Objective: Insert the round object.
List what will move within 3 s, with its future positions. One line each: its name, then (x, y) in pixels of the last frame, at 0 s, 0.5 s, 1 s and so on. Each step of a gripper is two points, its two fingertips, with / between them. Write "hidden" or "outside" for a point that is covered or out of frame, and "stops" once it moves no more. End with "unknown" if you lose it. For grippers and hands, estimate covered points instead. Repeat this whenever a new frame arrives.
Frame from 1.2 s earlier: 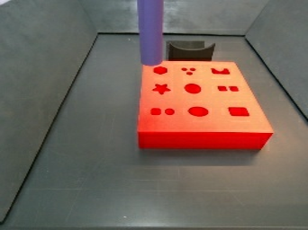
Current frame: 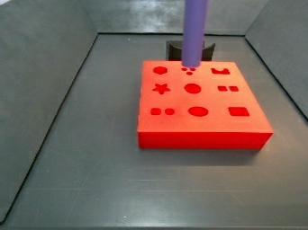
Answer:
purple cylinder: (195, 17) (208, 30) (206, 43) (198, 49) (200, 52) (200, 59) (199, 75)
robot gripper: outside (200, 6)/(224, 3) (199, 26)/(220, 22) (192, 33)/(213, 29) (193, 36)/(214, 33) (195, 44)/(215, 40) (193, 62)/(212, 59)

